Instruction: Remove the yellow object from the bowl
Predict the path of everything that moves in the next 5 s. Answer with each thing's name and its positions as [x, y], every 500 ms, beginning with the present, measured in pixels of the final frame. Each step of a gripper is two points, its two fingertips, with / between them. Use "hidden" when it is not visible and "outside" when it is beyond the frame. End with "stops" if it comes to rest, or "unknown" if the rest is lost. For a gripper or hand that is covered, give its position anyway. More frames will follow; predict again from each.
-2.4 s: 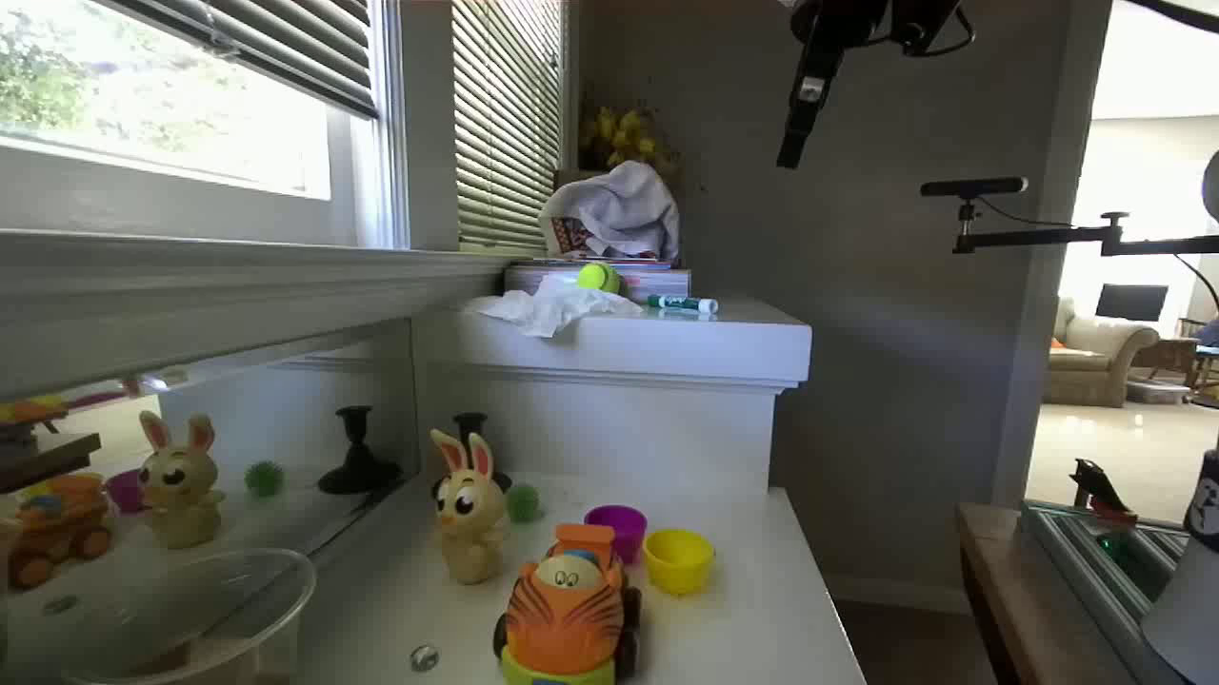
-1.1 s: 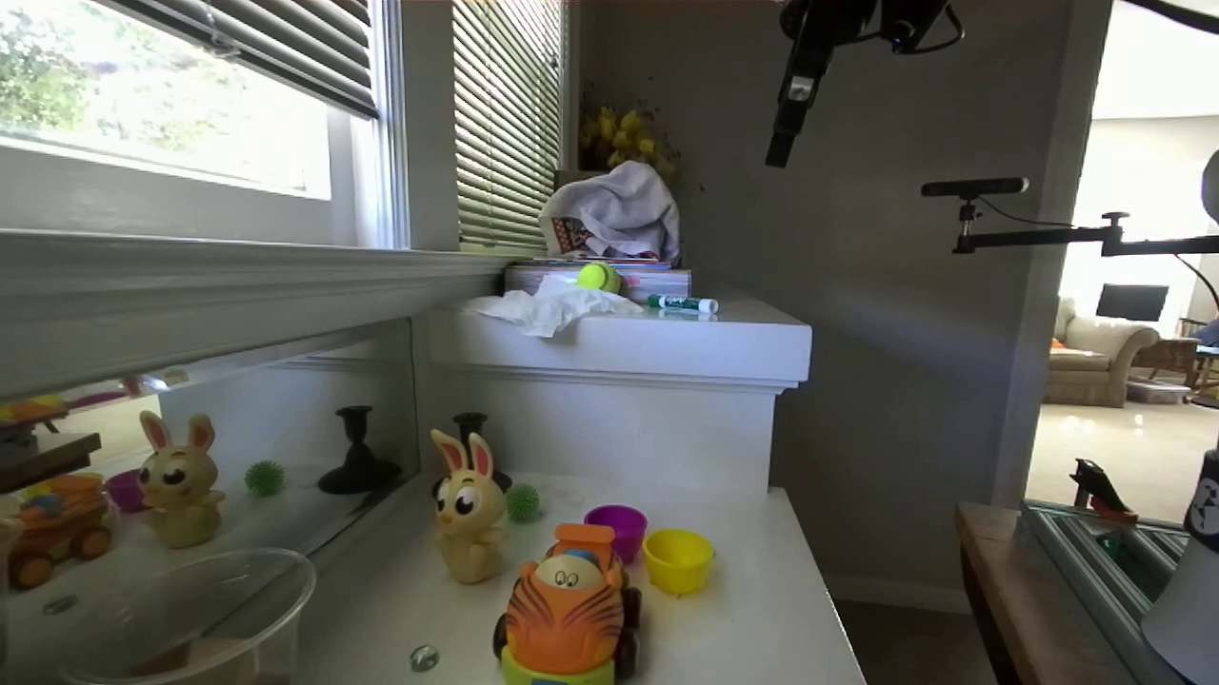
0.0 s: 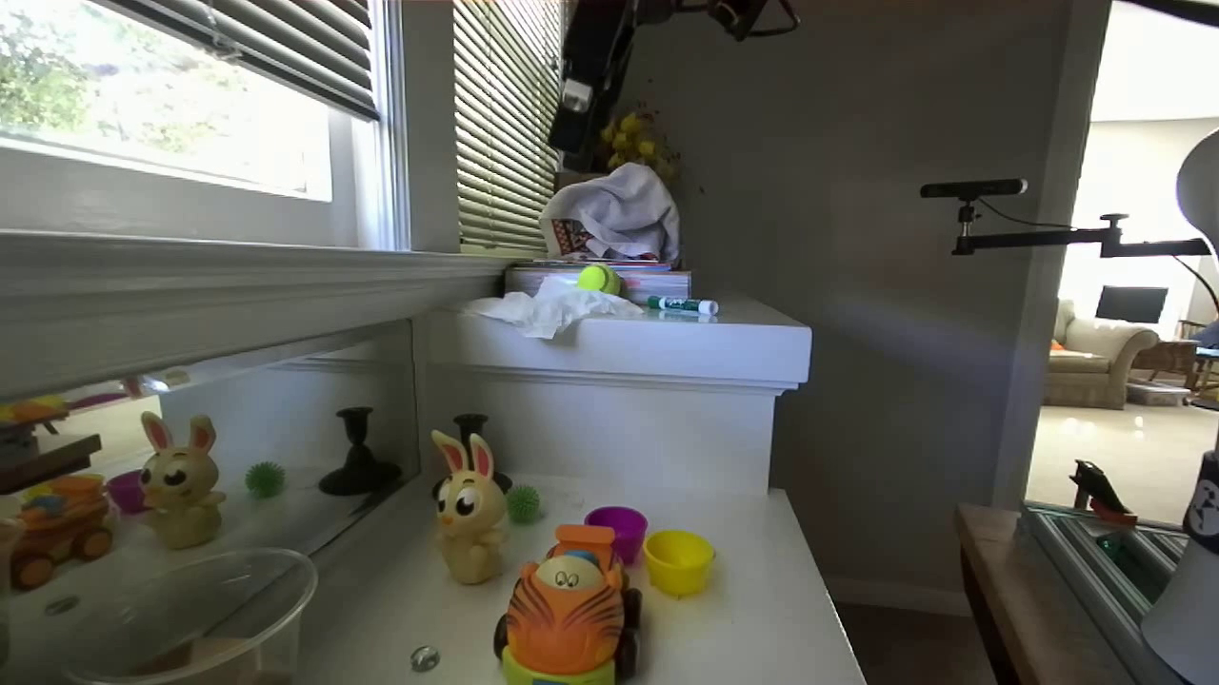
gripper: [574, 171]/[562, 154] [562, 173]/[548, 156] [527, 201]/[514, 191] [468, 273]/[453, 275] [421, 319]/[383, 332] [365, 382]/[293, 424] [288, 411]/[181, 466] [282, 427]/[166, 486] [273, 473]/[152, 544] [272, 512]/[169, 580] [251, 539]/[140, 615]

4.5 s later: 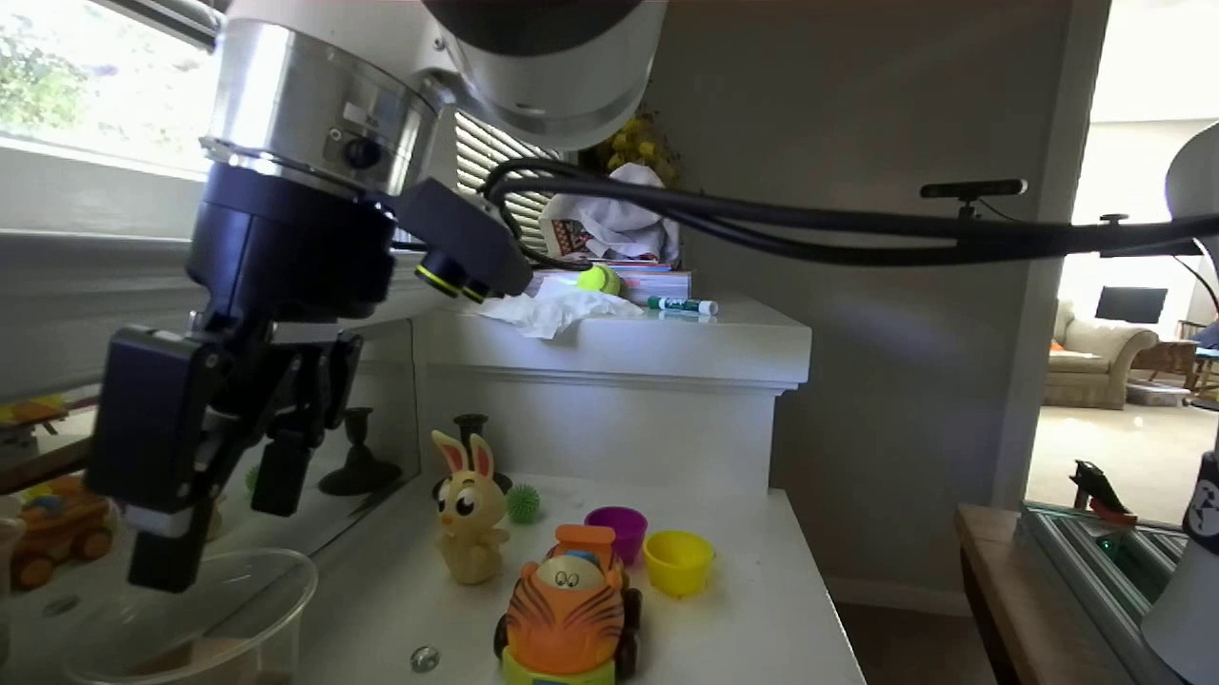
yellowish wooden block: [194, 668] [194, 668] [194, 668] [194, 668] [194, 668] [194, 668] [197, 670] [165, 623] [90, 570] [38, 588] hidden
gripper: [273, 510]/[170, 578] [251, 537]/[142, 613] [231, 583]/[153, 642] [242, 594]/[164, 659] [221, 628]/outside [222, 644]/outside [210, 659]/outside [188, 642]/[152, 675] [99, 490]/[49, 513] outside outside

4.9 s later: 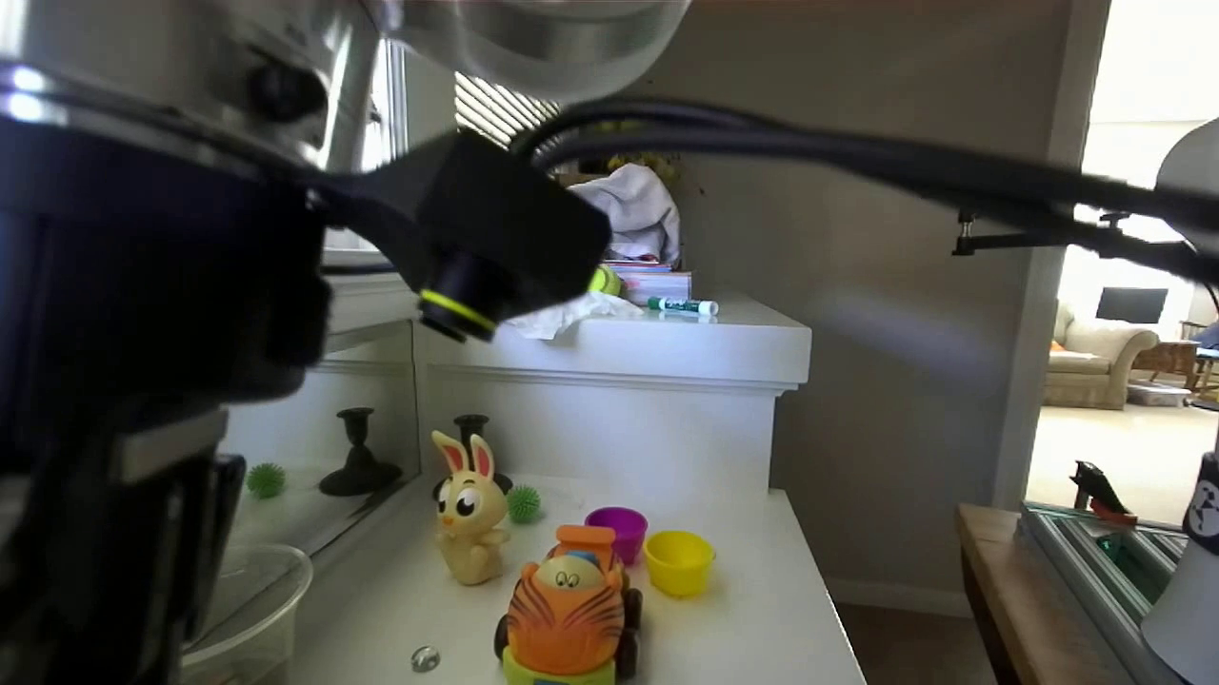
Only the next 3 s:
gripper: outside outside outside outside outside [269, 565]/outside [426, 378]/[348, 451]

